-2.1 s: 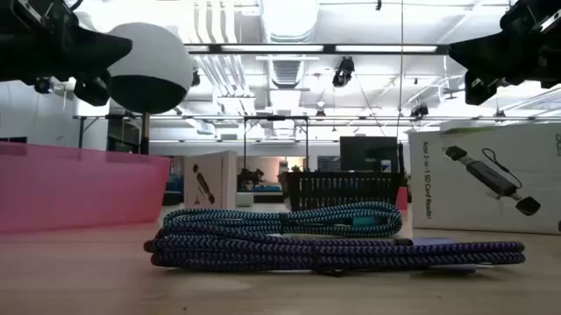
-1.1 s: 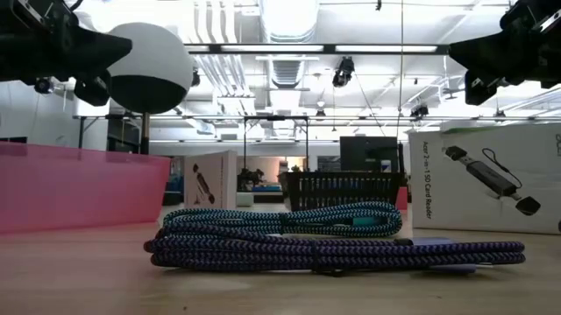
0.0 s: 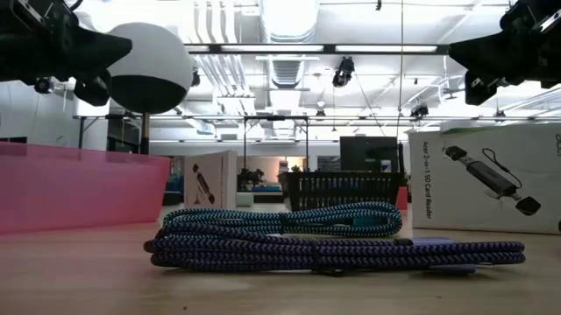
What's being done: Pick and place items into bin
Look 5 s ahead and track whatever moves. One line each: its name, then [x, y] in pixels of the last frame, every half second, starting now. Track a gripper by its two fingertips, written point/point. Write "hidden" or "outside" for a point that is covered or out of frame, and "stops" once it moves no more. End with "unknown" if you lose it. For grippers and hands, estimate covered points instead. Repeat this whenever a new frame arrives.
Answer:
robot's left gripper: [128, 33]/[128, 33] [128, 33]/[128, 33] [128, 33]/[128, 33] [124, 3]/[124, 3] [129, 11]/[125, 2] outside outside stops
robot's right gripper: [446, 51]/[446, 51] [446, 51]/[446, 51] [446, 49]/[446, 49] [443, 32]/[443, 32] [443, 29]/[439, 40] outside/[432, 6] [420, 12]/[418, 28] [408, 43]/[407, 53] [393, 65]/[390, 71] [389, 104]/[382, 106] [402, 142]/[384, 142]

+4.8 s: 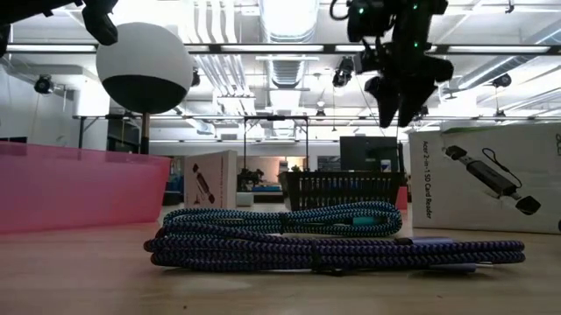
small pink box: [399, 198] [399, 198] [399, 198] [399, 198] [399, 198] [399, 198] [399, 198] [399, 198] hidden [370, 135] [356, 110]
robot's right gripper: [401, 129]/[385, 130] [403, 160]/[385, 161] [398, 175]/[380, 174] [402, 192]/[383, 191] [402, 196]/[386, 195] [400, 197]/[386, 197] [407, 203]/[397, 203] [405, 203]/[397, 202] [394, 177]/[388, 177] [372, 138]/[368, 140] [363, 115]/[358, 121]

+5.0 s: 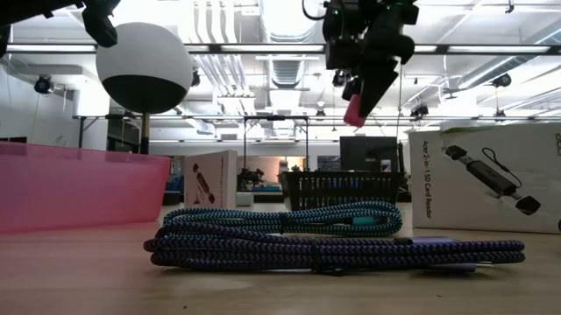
small pink box: [356, 110] [348, 108] [351, 130] [351, 146] [351, 158] [340, 175] [326, 193] [325, 195] stops
robot's right gripper: [363, 115]/[358, 121] [354, 115]/[349, 121] [357, 137]/[352, 142] [353, 154]/[350, 159] [356, 168]/[350, 170] [356, 171]/[349, 172] [356, 171]/[350, 172] [328, 139]/[326, 143] [308, 17]/[307, 30] [342, 1]/[342, 13] [351, 11]/[350, 22]

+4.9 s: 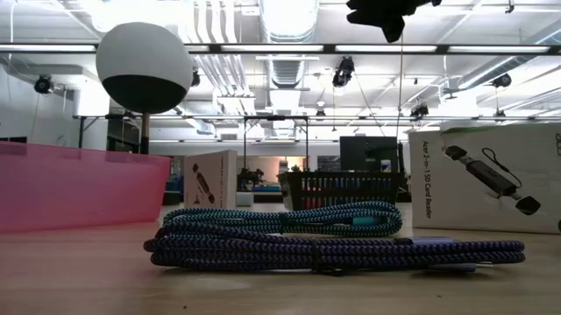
small white block: [244, 199] [244, 199] [244, 199] [244, 199] [244, 199] [244, 199] [244, 199] [244, 199] [244, 199] [244, 199] [250, 182]
robot's left gripper: outside outside [292, 6]/outside [290, 61]/[303, 48] [280, 106]/[290, 99] [275, 138]/[280, 138] [252, 160]/[253, 160] [242, 185]/[242, 186] [249, 186]/[248, 188] [247, 198]/[245, 200] [246, 198]/[245, 200]
robot's right gripper: [348, 8]/[347, 19] [370, 29]/[367, 38] [373, 33]/[369, 42] [375, 37]/[372, 46] [375, 37]/[372, 47] [374, 38]/[372, 47] [371, 52]/[369, 60] [370, 67]/[369, 75] stops

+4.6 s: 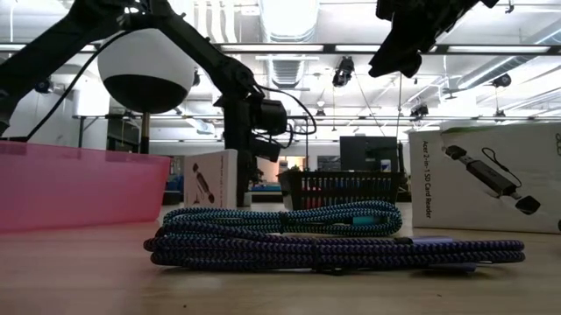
small white block: [244, 199] [251, 178] [259, 156] [284, 128] [327, 104] [345, 118] [349, 147] hidden hidden hidden hidden
robot's left gripper: [247, 198]/[245, 200] [245, 198]/[244, 199] [249, 174]/[249, 174] [300, 115]/[305, 110] [335, 90]/[344, 78] [354, 106]/[366, 92] [356, 142]/[370, 130] [348, 154]/[364, 142] [346, 154]/[368, 135] [336, 103]/[349, 77] [248, 92]/[238, 80]

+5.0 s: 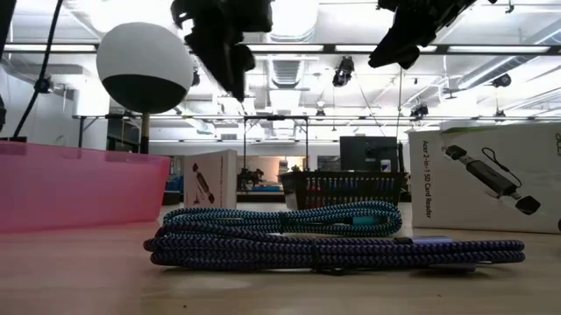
white card reader box: [210, 182] [210, 182] [210, 182] [213, 181] [218, 178] [224, 176] [262, 131] [317, 63] [329, 53] stops
robot's left gripper: [248, 92]/[238, 80] [207, 143]/[189, 141] [220, 152]/[202, 156] [217, 159]/[196, 162] [211, 168]/[199, 170] [214, 165]/[213, 165] [255, 117]/[255, 117] [305, 56]/[306, 55] [315, 46]/[315, 45] stops
robot's right gripper: [371, 61]/[370, 66] [371, 61]/[370, 66] [371, 61]/[370, 66] [371, 61]/[370, 65] [371, 61]/[370, 65] [371, 61]/[370, 65] [371, 61]/[370, 65] [357, 39]/[353, 47] [347, 37]/[343, 43] [344, 41]/[341, 46] [343, 44]/[342, 45]

